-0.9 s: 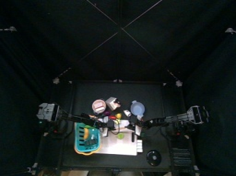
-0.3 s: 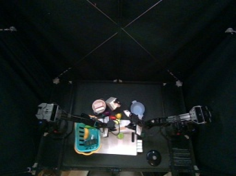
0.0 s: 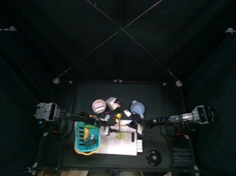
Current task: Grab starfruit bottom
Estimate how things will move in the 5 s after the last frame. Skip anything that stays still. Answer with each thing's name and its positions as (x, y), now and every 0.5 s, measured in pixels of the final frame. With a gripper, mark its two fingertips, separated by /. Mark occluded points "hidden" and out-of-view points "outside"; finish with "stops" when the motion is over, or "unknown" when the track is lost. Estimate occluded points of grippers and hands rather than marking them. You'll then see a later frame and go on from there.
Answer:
pale pink knife: (123, 125) (126, 123) (132, 120) (137, 111) (139, 108) stops
robot's left gripper: (119, 126)/(118, 134) (119, 120)/(118, 128) (115, 115)/(115, 124) (113, 115)/(113, 123) (113, 116)/(112, 124) (113, 116)/(112, 124) (113, 116)/(112, 124) (112, 116)/(112, 124) (108, 114)/(108, 122) (104, 112)/(104, 120) (100, 113)/(101, 121)
robot's right gripper: (129, 126)/(129, 123) (132, 125)/(133, 122) (138, 125)/(139, 123) (142, 117)/(144, 115) (144, 114)/(146, 113) (143, 115)/(146, 113) (142, 115)/(146, 112) (141, 114)/(145, 111) (135, 118)/(139, 114) (127, 122)/(131, 118) (117, 126)/(123, 121)

